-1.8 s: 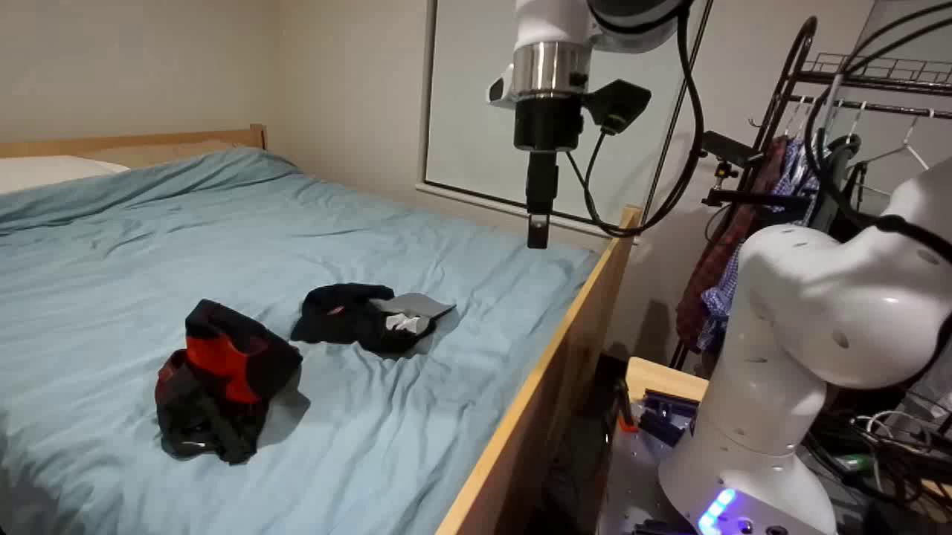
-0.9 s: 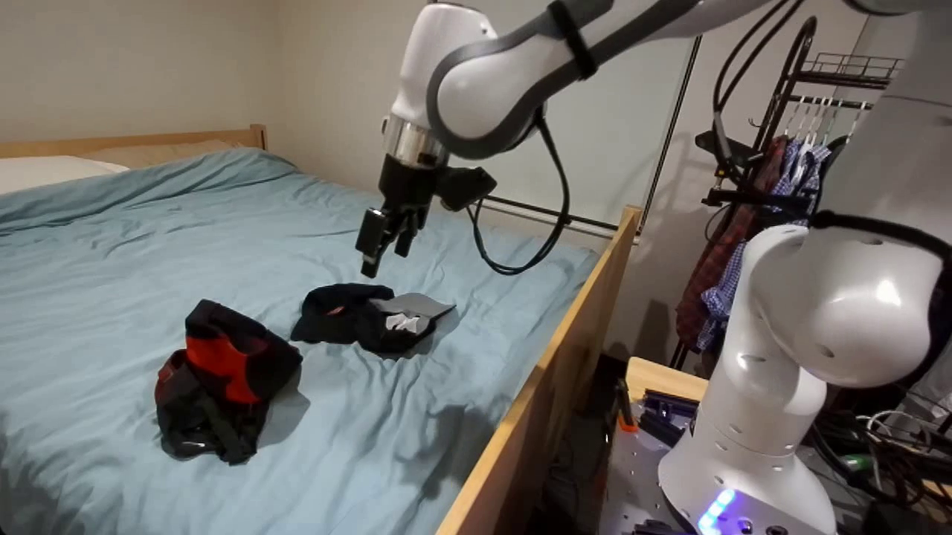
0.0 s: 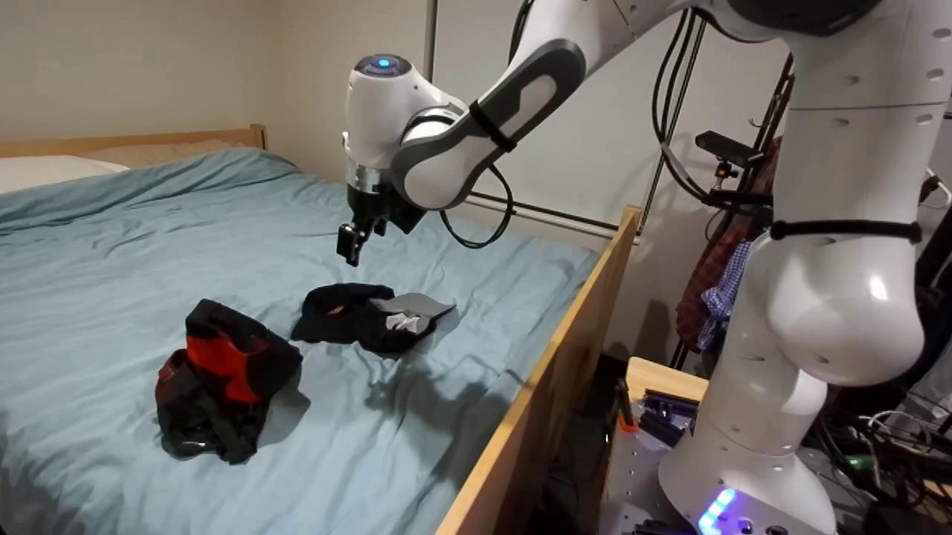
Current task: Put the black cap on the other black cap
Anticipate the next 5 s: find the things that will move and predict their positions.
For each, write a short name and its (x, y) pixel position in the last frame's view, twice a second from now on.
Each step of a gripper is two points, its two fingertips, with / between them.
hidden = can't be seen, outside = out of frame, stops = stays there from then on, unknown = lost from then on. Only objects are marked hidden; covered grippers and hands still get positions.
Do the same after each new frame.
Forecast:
gripper: (379, 235)/(353, 262) (369, 269)/(342, 297) (352, 286)/(326, 314) (346, 301)/(318, 328) (331, 307)/(301, 333) (328, 305)/(300, 332) (335, 308)/(307, 335) (339, 317)/(311, 344) (339, 305)/(311, 332) (326, 299)/(306, 318) (315, 298)/(308, 304)

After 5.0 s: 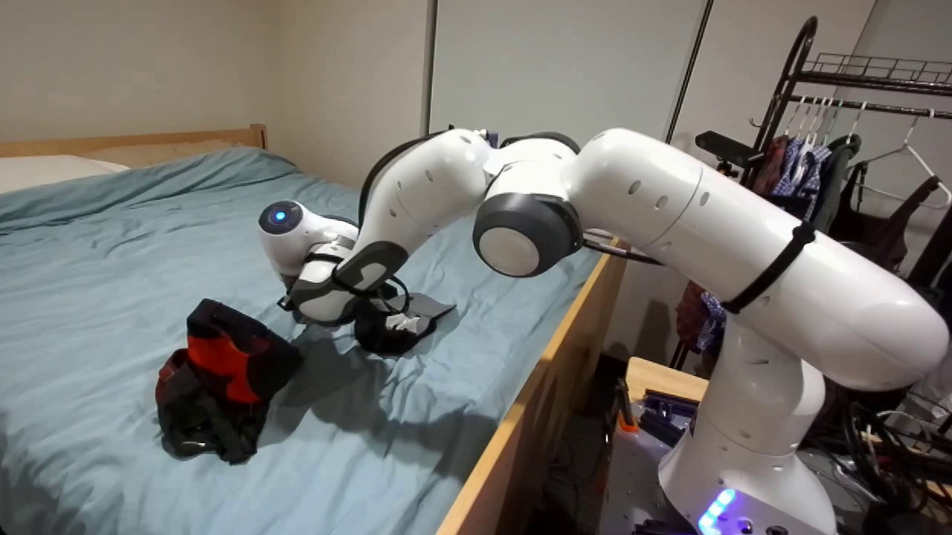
black cap with red logo: (333, 294) (307, 288) (300, 281) (336, 276) (342, 287) (349, 298) (348, 296) (351, 285) (375, 296) (381, 305) (381, 305)
gripper: (315, 298)/(308, 304) (299, 269)/(297, 270) (292, 232)/(290, 233) (354, 208)/(352, 208) (396, 262)/(394, 263) (389, 262)/(388, 262) (371, 233)/(369, 232) (380, 223)/(379, 222) (410, 242)/(405, 240) (404, 247)/(386, 241) (357, 239)/(324, 228)

